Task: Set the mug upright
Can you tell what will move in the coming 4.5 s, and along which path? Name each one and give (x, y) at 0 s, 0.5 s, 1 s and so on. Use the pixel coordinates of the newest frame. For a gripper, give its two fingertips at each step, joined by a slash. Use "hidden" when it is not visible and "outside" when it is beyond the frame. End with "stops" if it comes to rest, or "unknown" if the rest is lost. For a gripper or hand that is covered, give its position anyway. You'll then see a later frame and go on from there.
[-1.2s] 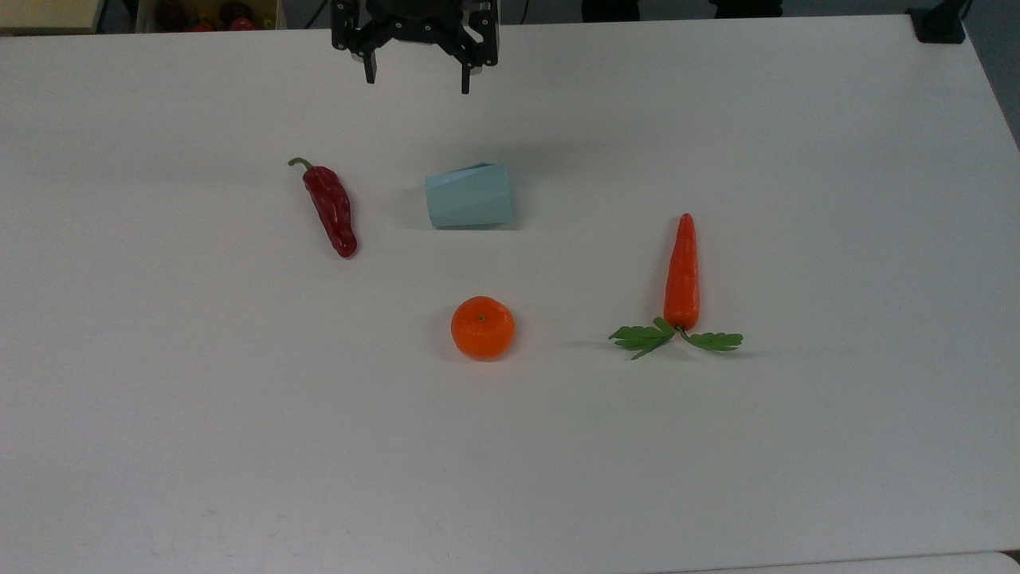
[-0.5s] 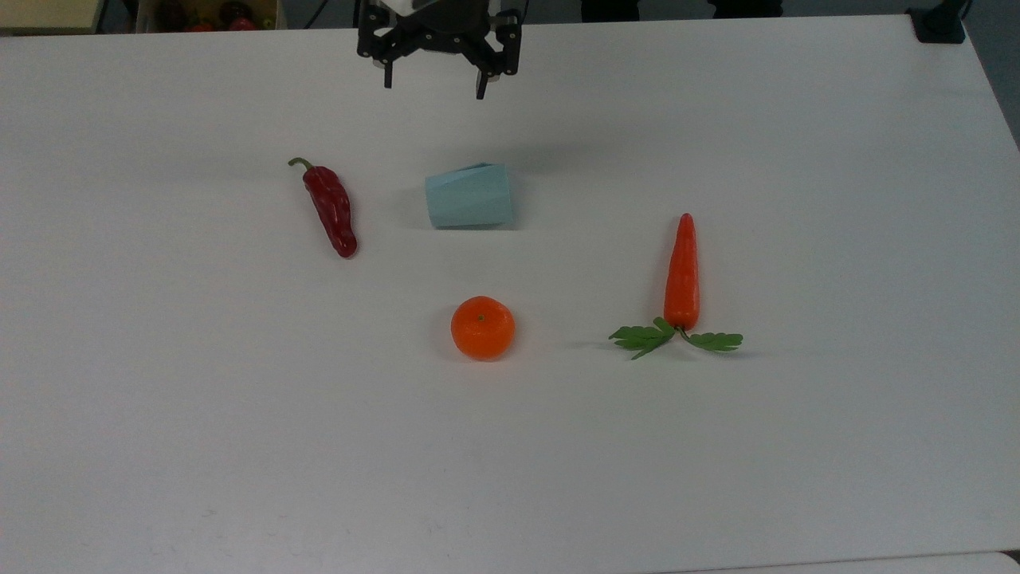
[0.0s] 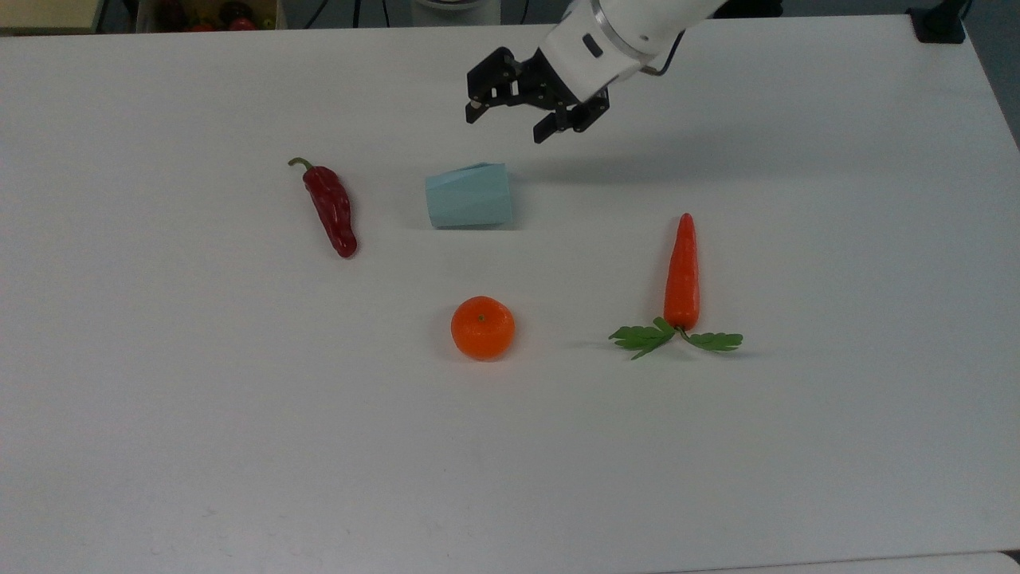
light teal faceted mug: (469, 196) (469, 196) (465, 197) (454, 197) (452, 189) (487, 193) (506, 204) (510, 211) stops
gripper: (471, 115)/(533, 134) (482, 157)/(530, 180) (454, 176)/(481, 194) (440, 180)/(447, 185) (424, 174)/(426, 175) (461, 178)/(464, 178) (482, 219)/(485, 218) (472, 226)/(502, 217) (429, 187)/(501, 173) (352, 88)/(436, 94)

